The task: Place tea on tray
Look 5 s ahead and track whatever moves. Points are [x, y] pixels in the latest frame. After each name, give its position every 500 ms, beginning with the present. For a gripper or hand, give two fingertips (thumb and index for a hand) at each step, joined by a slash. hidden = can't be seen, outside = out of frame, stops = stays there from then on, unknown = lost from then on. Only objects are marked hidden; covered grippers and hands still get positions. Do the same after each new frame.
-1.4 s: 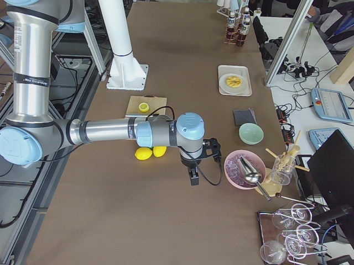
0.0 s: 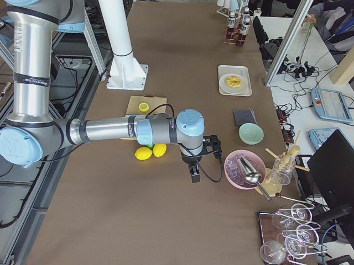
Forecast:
tea bottle with white cap: [231, 27] [231, 27] [231, 27] [231, 27] [231, 27] [231, 27] [231, 27] [231, 26] [232, 25] [232, 23] [228, 19]
person's hand: [309, 20]/[303, 22] [310, 22]/[304, 24] [310, 24]/[305, 27] [311, 26]/[306, 30] stops
robot's left gripper: outside outside outside outside/[219, 4] [226, 2]/[225, 6] [230, 6]/[230, 11] [234, 9]/[233, 15] [234, 14]/[233, 18] [234, 16]/[234, 18] [237, 10]/[237, 12] [239, 0]/[239, 2]

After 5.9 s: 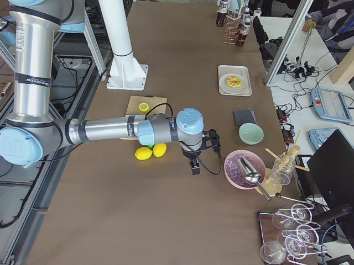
tea bottle with white cap: [222, 12] [212, 37] [203, 48] [195, 58] [190, 63] [189, 64] [188, 65] hidden hidden hidden hidden
person's hand: [311, 26]/[307, 30] [311, 26]/[307, 30] [312, 24]/[308, 26] [313, 21]/[309, 21] [313, 20]/[310, 19] outside outside outside outside outside outside
robot's left gripper: outside [216, 24]/[216, 26] [202, 43]/[202, 45] [196, 49]/[195, 51] [193, 51]/[193, 54] [192, 52]/[192, 55] [192, 50]/[191, 55] [194, 40]/[192, 47] [205, 27]/[203, 35] [215, 17]/[211, 24] [217, 10]/[213, 16]
robot's right gripper: [190, 152]/[195, 171] [190, 151]/[195, 169] [190, 151]/[196, 169] [190, 151]/[195, 169] [188, 153]/[193, 171] [188, 153]/[194, 171] [193, 147]/[198, 165] [202, 114]/[206, 129] [204, 77]/[204, 91] [196, 52]/[194, 64] [188, 43]/[186, 54]

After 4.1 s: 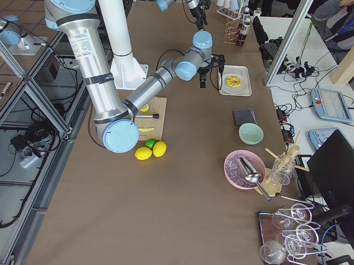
tea bottle with white cap: hidden hidden hidden [188, 66] [188, 66] [189, 65] [190, 64] [198, 60] [212, 56] [224, 57] [233, 59]
person's hand: outside outside outside outside outside outside [320, 7]/[316, 7] [316, 13]/[311, 13] [311, 21]/[306, 23] [311, 24]/[306, 26] [310, 26]/[305, 29]
robot's left gripper: [206, 26]/[204, 33] [215, 17]/[212, 23] [216, 9]/[212, 15] stops
robot's right gripper: [204, 73]/[203, 87] [195, 50]/[193, 62] [188, 43]/[186, 53] [190, 46]/[188, 55] [190, 50]/[189, 56] [191, 52]/[190, 56] [190, 53]/[190, 56] [199, 46]/[199, 49] [219, 39]/[219, 42] [234, 44]/[234, 47] [236, 46]/[236, 49]

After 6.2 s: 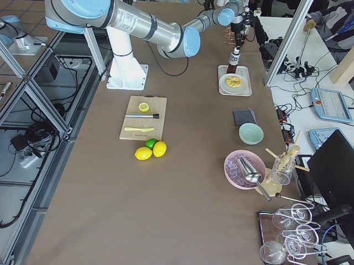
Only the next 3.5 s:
robot's left gripper: [213, 9]/[210, 14] [211, 2]/[209, 6] outside outside outside outside stops
robot's right gripper: [237, 43]/[238, 50] [234, 41]/[236, 50] [222, 68]/[225, 79] [204, 114]/[210, 127] [189, 157]/[197, 175] [180, 174]/[187, 194] stops

